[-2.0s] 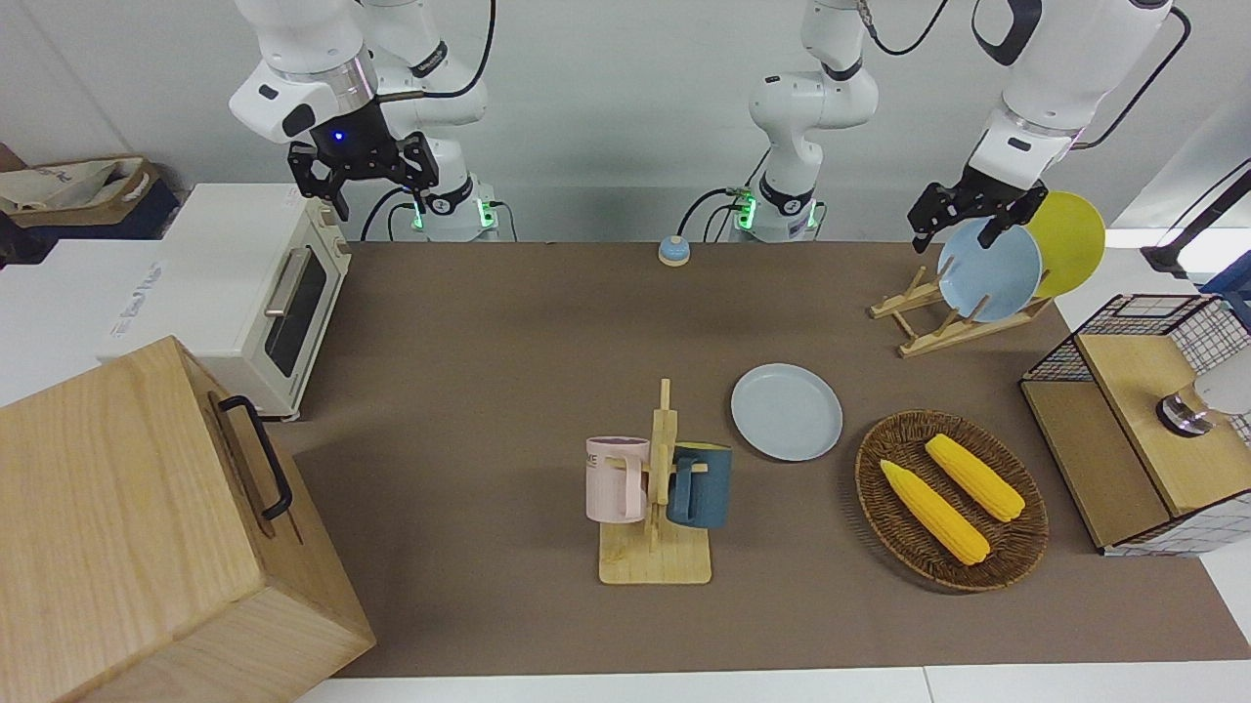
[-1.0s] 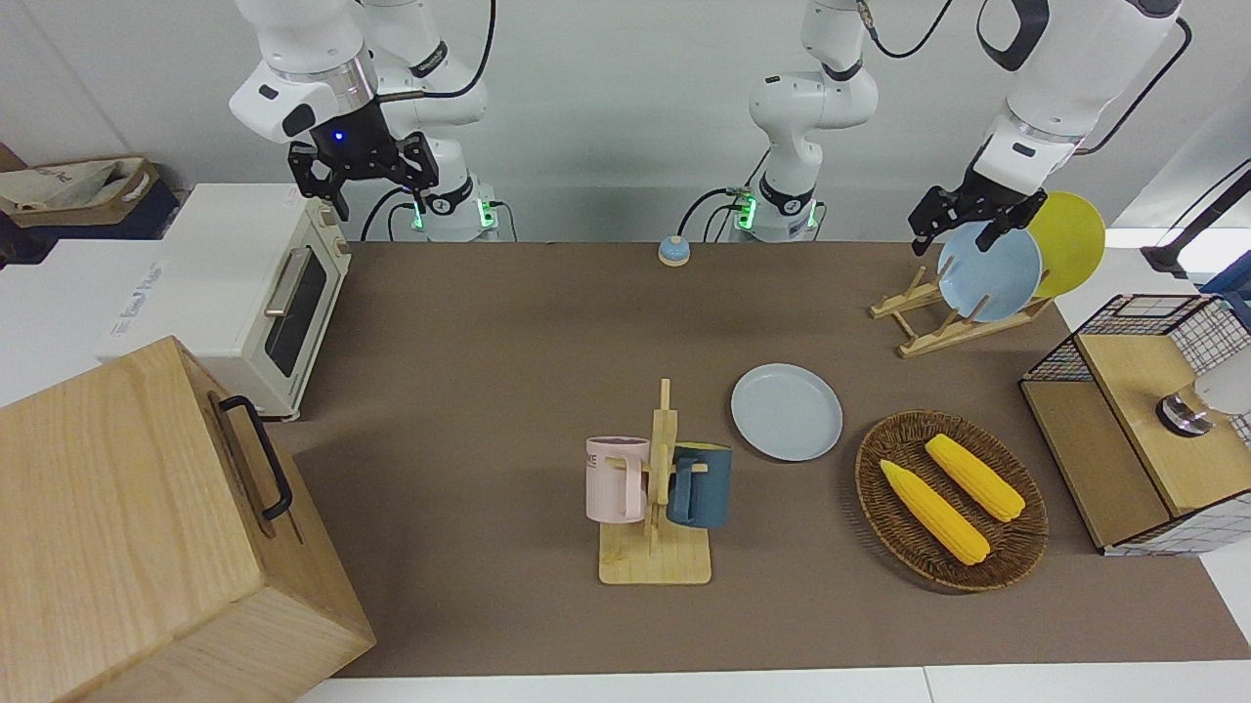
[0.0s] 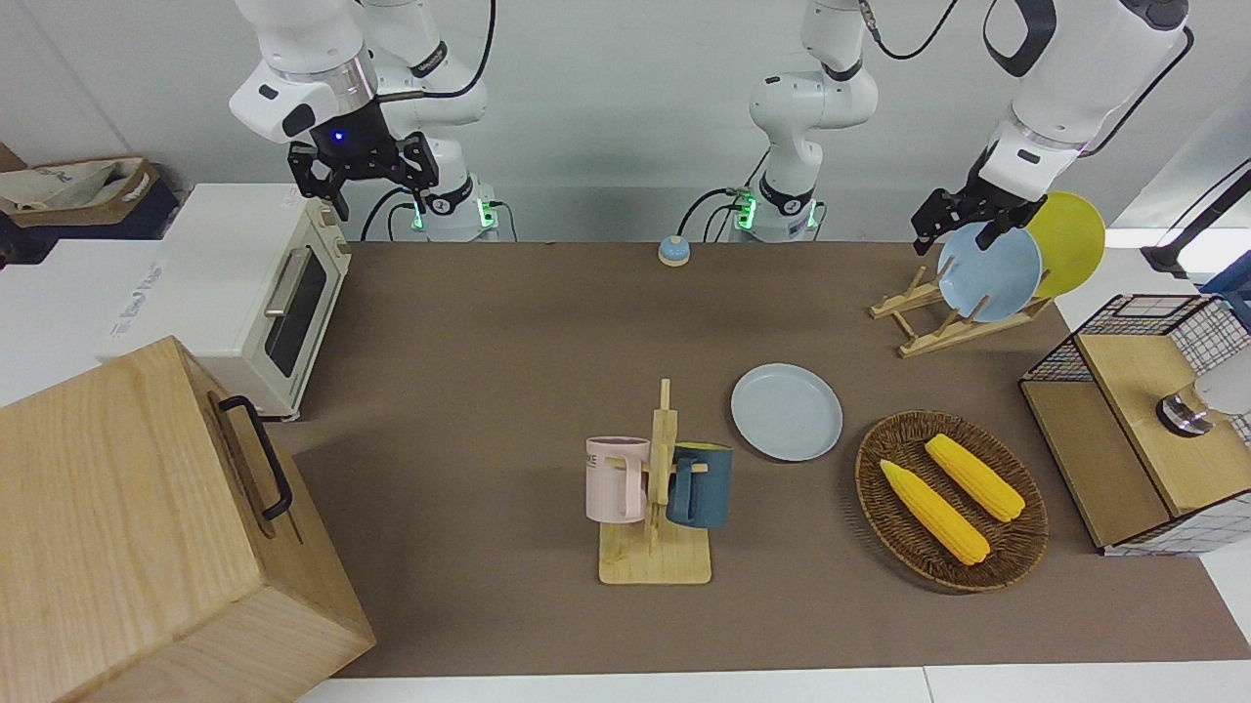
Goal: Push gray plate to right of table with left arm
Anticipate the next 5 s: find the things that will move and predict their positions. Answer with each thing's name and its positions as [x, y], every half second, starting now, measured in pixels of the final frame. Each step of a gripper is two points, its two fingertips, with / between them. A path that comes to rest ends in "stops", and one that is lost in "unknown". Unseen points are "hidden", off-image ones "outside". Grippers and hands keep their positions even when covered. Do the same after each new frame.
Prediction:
gray plate: [786, 412] [786, 412] [786, 412] [786, 412] [786, 412] [786, 412] [786, 412] [785, 412] [781, 414] [773, 414] [732, 406]
robot's left gripper: [921, 250]/[978, 245] [901, 268]/[953, 260] [876, 299]/[924, 289] [859, 322]/[904, 310] [834, 338]/[877, 325] [820, 366]/[858, 351] [794, 392]/[830, 376] [800, 393]/[821, 383] [810, 391]/[813, 389] [805, 391]/[807, 390] [761, 384]/[763, 383]

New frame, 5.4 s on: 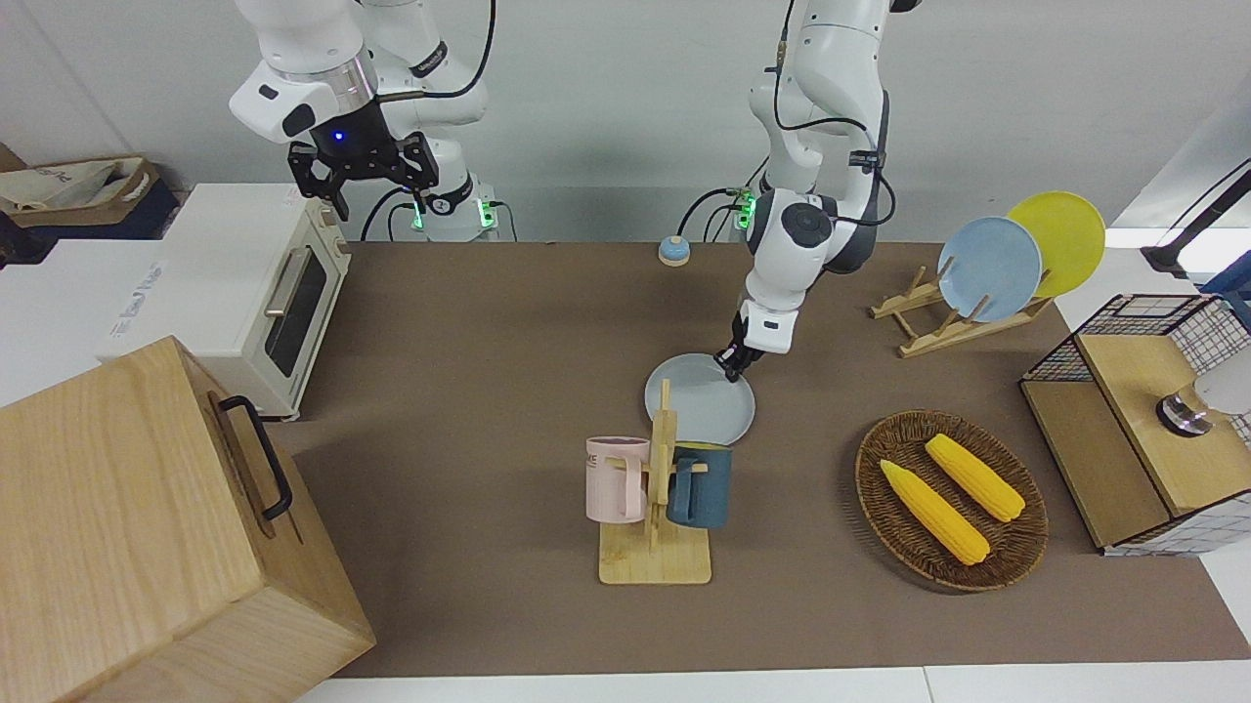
gray plate: [700, 400] [649, 402] [599, 402] [558, 397] [531, 390] [509, 387] stops
robot's left gripper: [729, 378]/[732, 377] [678, 376]/[681, 374] [632, 378]/[634, 377] [593, 374]/[595, 373] [568, 368]/[571, 367] [548, 367]/[550, 366] [535, 375]/[553, 367] [528, 379]/[569, 358] [549, 377]/[592, 353] [602, 355]/[648, 331] [674, 331]/[726, 311]

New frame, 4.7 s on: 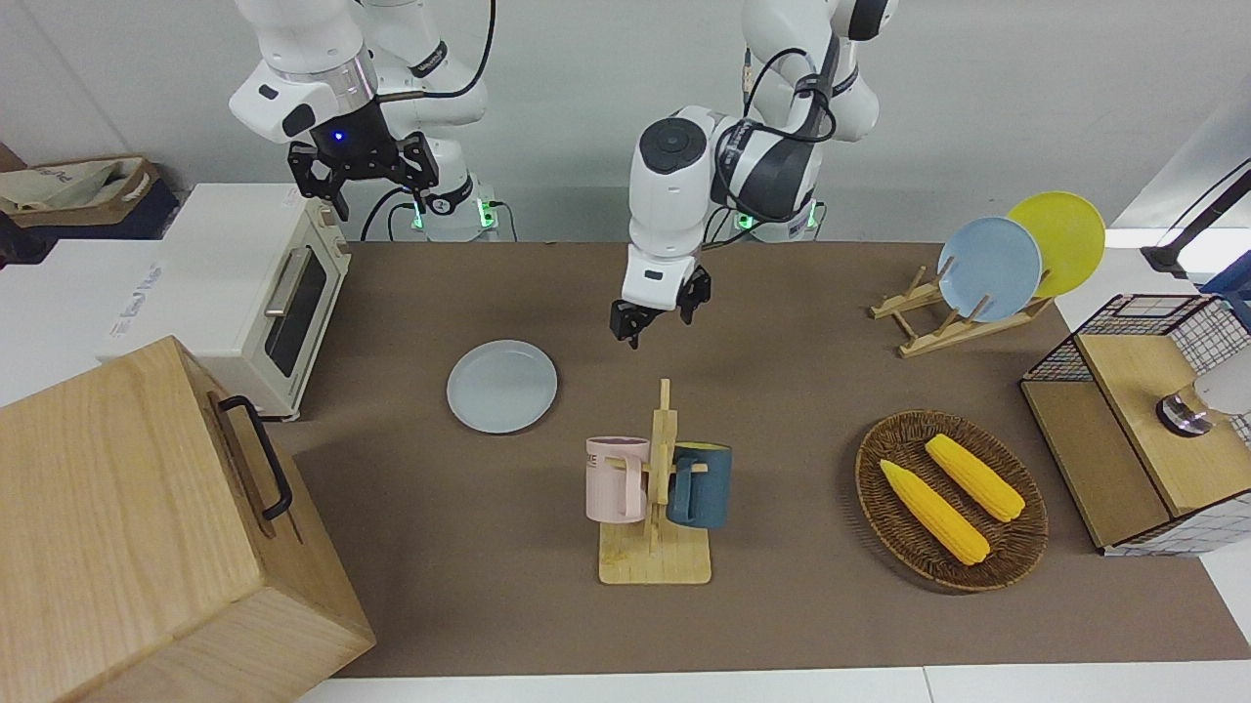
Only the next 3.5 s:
robot's left gripper: [636, 345]/[685, 322] [703, 321]/[757, 303] [777, 310]/[834, 297] [877, 295]/[934, 285] [914, 291]/[970, 284] [887, 297]/[946, 296] [891, 277]/[950, 277] unknown

